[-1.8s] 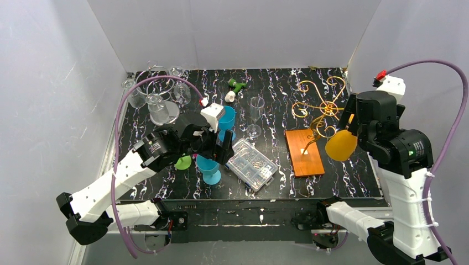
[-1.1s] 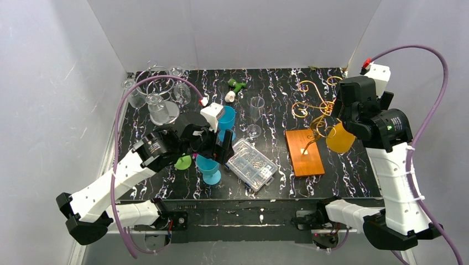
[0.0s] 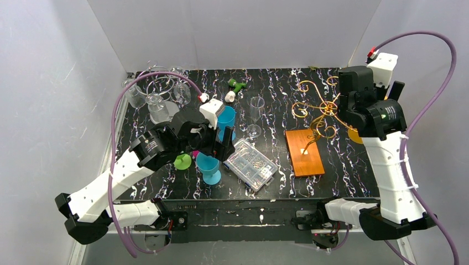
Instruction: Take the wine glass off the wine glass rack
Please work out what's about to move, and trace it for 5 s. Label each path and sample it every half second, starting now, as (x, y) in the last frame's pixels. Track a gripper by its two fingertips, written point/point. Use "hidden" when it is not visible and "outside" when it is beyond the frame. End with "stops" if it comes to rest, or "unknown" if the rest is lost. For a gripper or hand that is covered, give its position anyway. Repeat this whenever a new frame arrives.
orange plastic wine glass: (363, 121) (373, 97) (371, 72) (343, 58) (306, 49) (273, 52) (259, 59) (257, 65) (237, 83) (215, 102) (186, 120)
robot's left gripper: (213, 138)/(235, 149) (215, 136)/(237, 147) (219, 126)/(241, 137) (224, 109)/(247, 117) (224, 93)/(245, 94) (226, 76)/(242, 69) (233, 74)/(242, 63) (240, 71)/(243, 66) (234, 78)/(234, 78) (202, 105)/(203, 105) (137, 135)/(139, 134)
robot's right gripper: (363, 98)/(389, 105) (372, 89)/(397, 96) (374, 60)/(398, 68) (354, 38)/(377, 45) (320, 24)/(339, 34) (286, 33)/(297, 45) (280, 33)/(287, 45) (274, 44)/(279, 57) (267, 56)/(272, 69) (276, 72)/(289, 80) (248, 92)/(266, 95)

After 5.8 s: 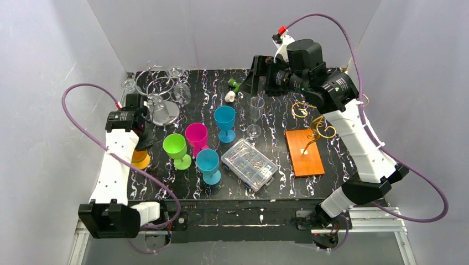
orange plastic wine glass: (138, 151) (132, 154) (129, 153) stops
robot's left gripper: (145, 149)/(146, 149) (136, 148)/(137, 148) (130, 149)/(135, 145) (122, 148)/(138, 135) (121, 130)/(142, 115) (142, 105)/(166, 96) (142, 103)/(164, 97) (140, 103)/(161, 96) (144, 104)/(160, 98) (147, 104)/(161, 99) (148, 103)/(158, 99)

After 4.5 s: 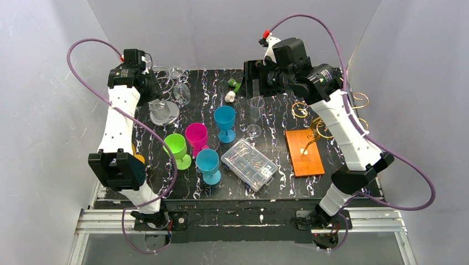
clear ribbed wine glass: (158, 108) (158, 108) (157, 108) (156, 108) (156, 107) (155, 107) (156, 108) (156, 108) (157, 109) (161, 111) (169, 112)
robot's left gripper: (148, 103)/(158, 99) (148, 101)/(155, 99) (142, 103)/(160, 96) (143, 103)/(160, 96) (146, 101)/(159, 96) (145, 100)/(158, 95) (147, 100)/(159, 96) (146, 101)/(159, 96) (146, 105)/(159, 100) (151, 106)/(164, 101) (160, 108)/(173, 102)
robot's right gripper: (238, 93)/(260, 90) (238, 94)/(259, 91) (238, 95)/(259, 92) (238, 95)/(259, 92) (239, 97)/(260, 94) (239, 98)/(260, 94) (239, 98)/(260, 94) (237, 99)/(258, 95) (228, 103)/(248, 99) (210, 106)/(228, 103) (199, 121)/(216, 121)

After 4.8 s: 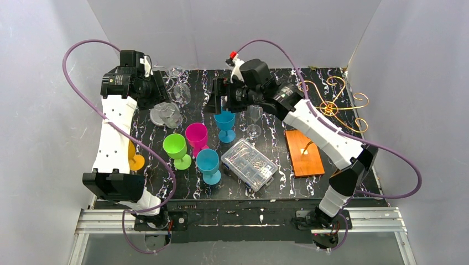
clear ribbed wine glass: (168, 112) (171, 113) (178, 109) (182, 107) (183, 106) (184, 105) (186, 103) (193, 93) (201, 81) (201, 78) (205, 81)
robot's left gripper: (156, 106)/(169, 101) (161, 107)/(174, 102) (166, 103)/(178, 96) (170, 100)/(181, 93) (171, 100)/(183, 92) (172, 100)/(183, 92) (174, 98)/(185, 90) (179, 89)/(188, 80) (184, 82)/(190, 71) (183, 77)/(188, 66) (183, 82)/(193, 65)
robot's right gripper: (204, 111)/(222, 108) (198, 120)/(215, 121) (193, 114)/(209, 116) (195, 110)/(207, 113) (194, 106)/(204, 111) (194, 105)/(203, 111) (193, 102)/(198, 110) (197, 90)/(197, 99) (201, 82)/(199, 85) (201, 74)/(199, 75) (198, 75)/(198, 77)

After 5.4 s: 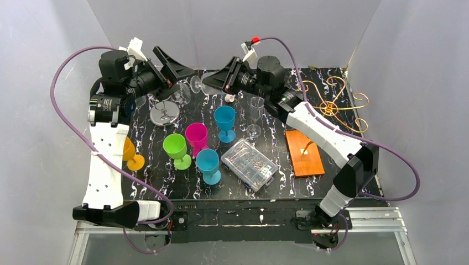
clear ribbed wine glass: (208, 83) (220, 79) (233, 85) (242, 119) (243, 164) (245, 179) stops
robot's left gripper: (180, 86)/(193, 71) (182, 95)/(200, 83) (180, 103)/(201, 95) (174, 106)/(196, 100) (171, 111)/(193, 105) (170, 113)/(193, 107) stops
robot's right gripper: (204, 80)/(205, 81) (211, 64)/(214, 65) (222, 85)/(225, 85) (229, 128)/(232, 127) (236, 177)/(239, 175) (237, 188)/(240, 186) (236, 189)/(238, 188) (236, 187)/(239, 186) (238, 183)/(241, 182) (234, 180)/(242, 176) (236, 177)/(236, 177)

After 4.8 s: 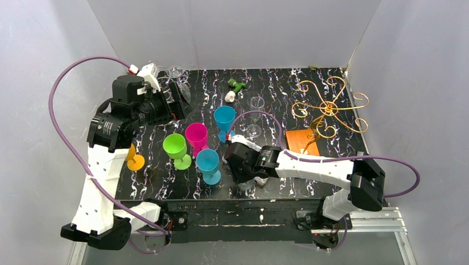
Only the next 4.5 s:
robot's left gripper: (171, 114)/(193, 108) (171, 114)/(194, 109) (172, 117)/(195, 112) (172, 117)/(195, 112) (164, 110)/(188, 103) (149, 84)/(176, 76) (147, 76)/(173, 69) (152, 67)/(178, 63) (163, 63)/(188, 61) (164, 67)/(188, 66)
robot's right gripper: (235, 179)/(241, 176) (236, 177)/(236, 177) (232, 180)/(238, 177) (228, 175)/(239, 169) (223, 158)/(240, 150) (234, 131)/(255, 124) (239, 127)/(259, 120) stops

